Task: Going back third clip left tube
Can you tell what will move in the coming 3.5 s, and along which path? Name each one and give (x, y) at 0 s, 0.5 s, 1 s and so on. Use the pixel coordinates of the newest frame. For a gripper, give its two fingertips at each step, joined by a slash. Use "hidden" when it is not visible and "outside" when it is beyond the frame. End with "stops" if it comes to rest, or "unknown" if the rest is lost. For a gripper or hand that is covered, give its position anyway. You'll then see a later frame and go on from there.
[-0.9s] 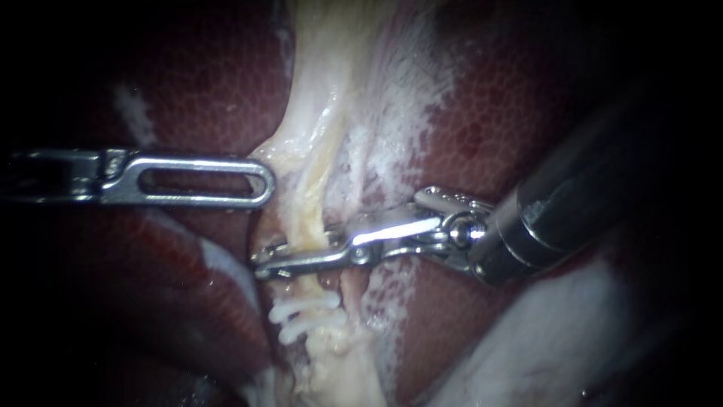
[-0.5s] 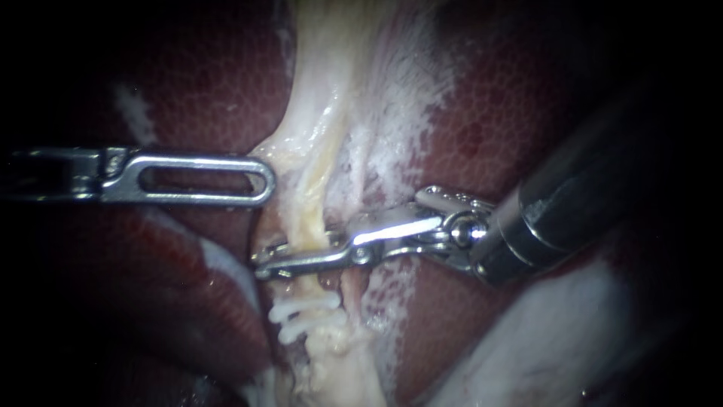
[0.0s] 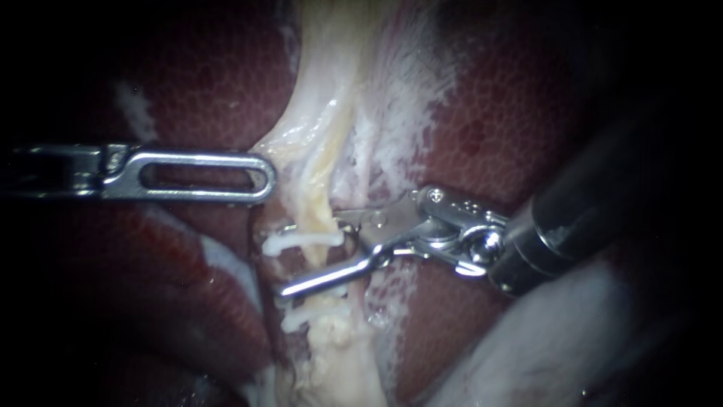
white surgical clip: (303, 240) (305, 242) (306, 243) (307, 246) (307, 246) (312, 246) (326, 246) (334, 245)
pale gallbladder neck and duct: (320, 177) (319, 177) (319, 178) (320, 180) (320, 180) (323, 179) (334, 182) (341, 184)
left gripper: (277, 179)/(271, 174) (274, 179)/(270, 174) (273, 180)/(269, 175) (273, 179)/(269, 174) (273, 178)/(269, 173) (278, 177)/(273, 173) (303, 184)/(297, 179) (317, 188)/(312, 182)
right gripper: (279, 294)/(278, 231) (290, 299)/(281, 229) (323, 296)/(313, 220) (408, 285)/(393, 209) (440, 273)/(428, 194) (461, 266)/(450, 184) stops

